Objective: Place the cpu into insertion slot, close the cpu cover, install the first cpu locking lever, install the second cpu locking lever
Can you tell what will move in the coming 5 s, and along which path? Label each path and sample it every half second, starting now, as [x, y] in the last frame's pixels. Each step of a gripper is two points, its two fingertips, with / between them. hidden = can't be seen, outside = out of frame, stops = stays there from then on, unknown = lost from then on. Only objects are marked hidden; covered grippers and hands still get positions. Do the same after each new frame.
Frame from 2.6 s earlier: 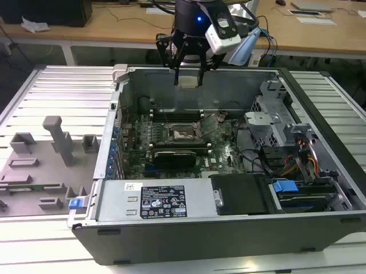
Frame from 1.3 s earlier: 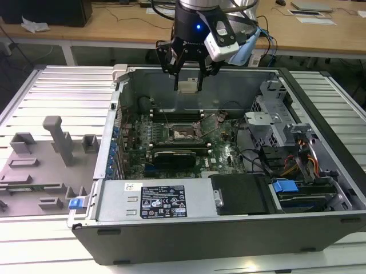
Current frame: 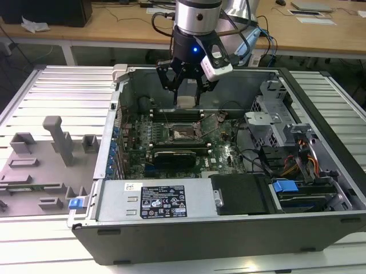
silver square CPU: [186, 102] [185, 105] [185, 107] [185, 108] [185, 109] [184, 110] [184, 110] stops
gripper: [195, 103]/[177, 103] [195, 106]/[177, 105] [194, 109]/[176, 108] [195, 110]/[177, 108] [195, 111]/[177, 108] [195, 112]/[177, 108] [194, 114]/[178, 108] [194, 115]/[179, 108] [194, 116]/[179, 108] stops

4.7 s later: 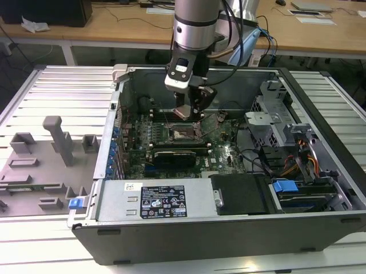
silver square CPU: [184, 112] [184, 113] [184, 113] [184, 114] [185, 114] [185, 114] [186, 115] [187, 115] [188, 116] stops
gripper: [193, 117]/[181, 108] [192, 118]/[182, 108] [192, 119]/[183, 108] [191, 120]/[183, 109] [190, 121]/[184, 110] [191, 122]/[186, 110] [193, 122]/[188, 110] [193, 122]/[188, 110] [192, 124]/[189, 112] [192, 125]/[190, 113] [195, 125]/[194, 113]

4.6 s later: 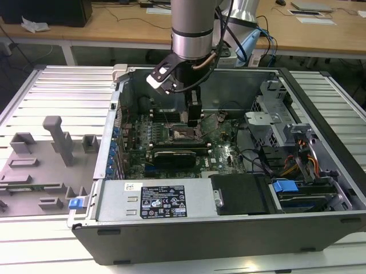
silver square CPU: [189, 118] [189, 119] [189, 120] [188, 122] [185, 124] [184, 127] [184, 129] stops
gripper: [193, 125]/[191, 113] [196, 125]/[194, 113] [194, 126]/[193, 115] [191, 129]/[189, 118] [188, 131]/[186, 120] [186, 134]/[184, 122] [185, 137]/[184, 126] stops

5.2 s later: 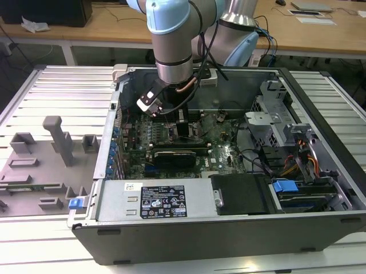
gripper: [185, 139]/[183, 126] [185, 139]/[183, 126] [185, 138]/[183, 124] [185, 137]/[183, 124] [185, 137]/[184, 125] [185, 135]/[184, 128] [184, 131]/[184, 131] [184, 131]/[184, 131] [184, 130]/[184, 129] stops

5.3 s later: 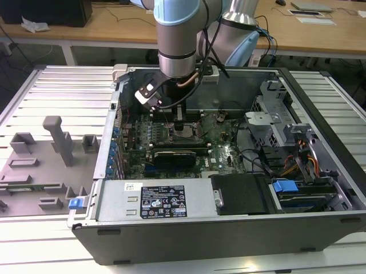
gripper: [179, 129]/[179, 129] [180, 129]/[180, 129] [182, 129]/[182, 129] [183, 131]/[183, 131] [183, 131]/[183, 131] [183, 132]/[183, 132] [183, 132]/[183, 132] [184, 127]/[184, 127] [184, 124]/[184, 123] [185, 120]/[185, 120] [185, 118]/[185, 118]

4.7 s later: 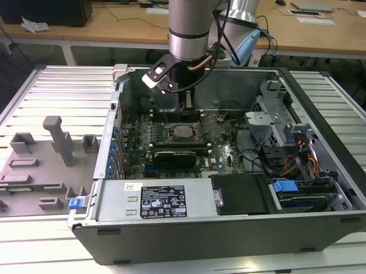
gripper: [185, 120]/[185, 120] [185, 118]/[185, 118] [185, 118]/[185, 118] [185, 118]/[185, 118] [185, 118]/[185, 118] [185, 117]/[185, 117] [185, 115]/[185, 114] [186, 115]/[186, 114] [198, 115]/[198, 115] [209, 115]/[208, 115] [218, 115]/[218, 115]

